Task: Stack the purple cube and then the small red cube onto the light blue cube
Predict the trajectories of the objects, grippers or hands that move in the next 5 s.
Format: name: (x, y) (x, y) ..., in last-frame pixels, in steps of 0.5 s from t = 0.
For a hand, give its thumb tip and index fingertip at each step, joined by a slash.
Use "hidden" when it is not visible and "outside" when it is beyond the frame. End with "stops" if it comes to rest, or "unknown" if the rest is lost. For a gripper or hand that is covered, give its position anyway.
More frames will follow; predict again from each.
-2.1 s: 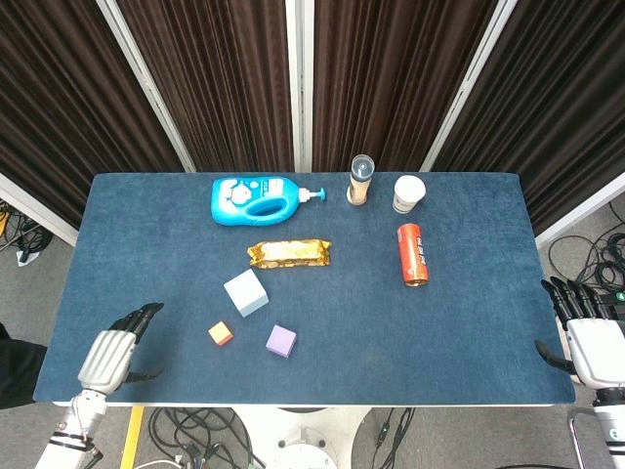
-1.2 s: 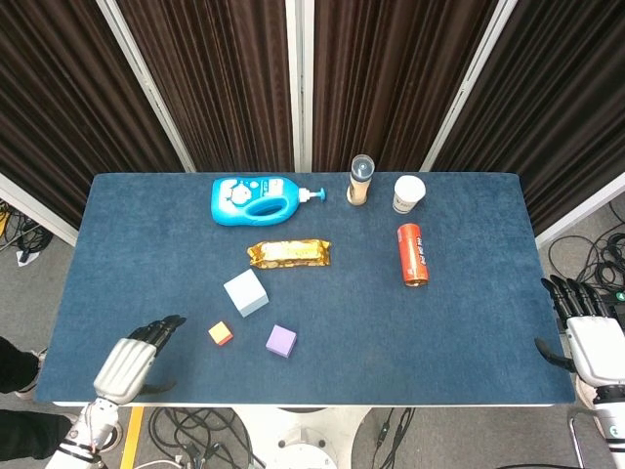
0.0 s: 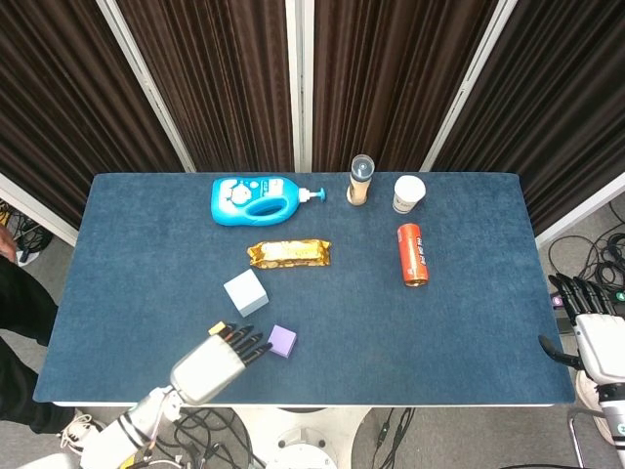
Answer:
purple cube: (281, 341) (281, 341) hidden (281, 341) (281, 341) (281, 341) (282, 342) (281, 336) (270, 315) (260, 298) (252, 291)
left robot hand: (232, 377)/(271, 345) (264, 363)/(297, 341) (275, 355)/(311, 337) (274, 350)/(313, 330) (270, 348)/(309, 327) (270, 348)/(308, 329) (271, 348)/(308, 330) (270, 344)/(308, 325) (260, 323)/(300, 306) (250, 307)/(293, 292) (243, 300)/(285, 287)
right robot hand: (540, 336)/(549, 276) (540, 332)/(551, 273) (540, 332)/(552, 272) (541, 331)/(553, 272) (540, 331)/(553, 272) (540, 331)/(553, 272) (541, 331)/(553, 272) (539, 331)/(551, 272) (537, 330)/(548, 271) (532, 325)/(544, 267) (523, 321)/(534, 264)

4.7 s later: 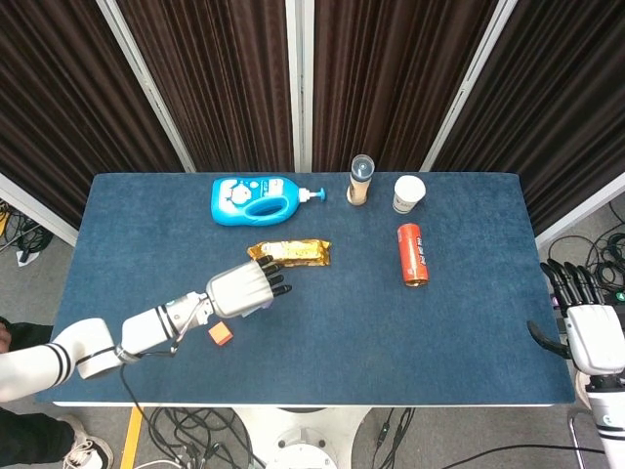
left robot hand: (246, 303)/(291, 288) (241, 298)/(280, 286) (238, 296)/(273, 288) (239, 299)/(275, 292) (238, 298)/(272, 292) (238, 297)/(272, 291) (238, 295)/(272, 289) (234, 295)/(281, 287) (198, 291)/(243, 264) (159, 313)/(183, 260) (175, 343)/(186, 286)
right robot hand: (529, 321)/(541, 264) (518, 321)/(528, 264) (512, 321)/(521, 264) (514, 319)/(522, 263) (512, 318)/(521, 262) (512, 317)/(520, 261) (513, 316)/(521, 261) (514, 317)/(522, 262) (511, 323)/(519, 266) (507, 331)/(512, 273) (506, 334)/(511, 275)

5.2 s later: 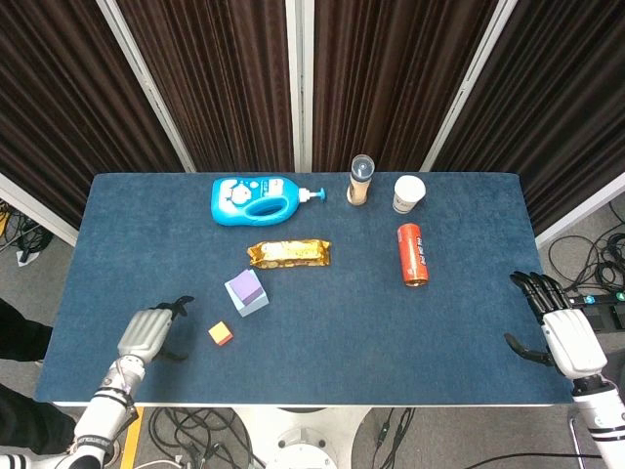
small red cube: (221, 333) (221, 333) (221, 333) (221, 333) (221, 333) (221, 331) (191, 312) (165, 274) (217, 283) (238, 283) (244, 282)
left robot hand: (187, 356)/(194, 298) (217, 355)/(217, 300) (224, 348)/(222, 296) (226, 347)/(224, 298) (226, 345)/(224, 298) (228, 339)/(226, 301) (198, 320)/(195, 281) (174, 283)/(170, 242) (225, 292)/(230, 253) (245, 294)/(250, 256) (251, 292)/(255, 254)
right robot hand: (506, 334)/(511, 276) (509, 333)/(515, 274) (509, 331)/(516, 273) (510, 330)/(517, 272) (510, 329)/(518, 271) (512, 328)/(519, 270) (511, 329)/(518, 270) (512, 331)/(519, 272) (519, 330)/(526, 273) (524, 329)/(532, 273) (525, 329)/(535, 272)

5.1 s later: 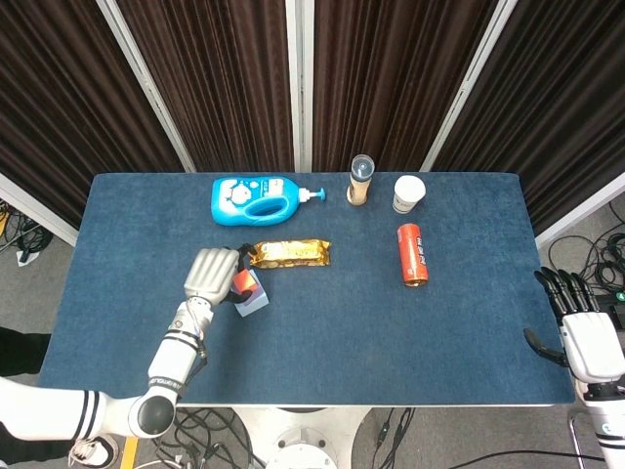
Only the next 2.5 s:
left robot hand: (251, 291)/(256, 254) (249, 291)/(253, 254) (252, 289)/(256, 253) (244, 297)/(250, 251) (212, 309)/(226, 248) (184, 310)/(201, 252)

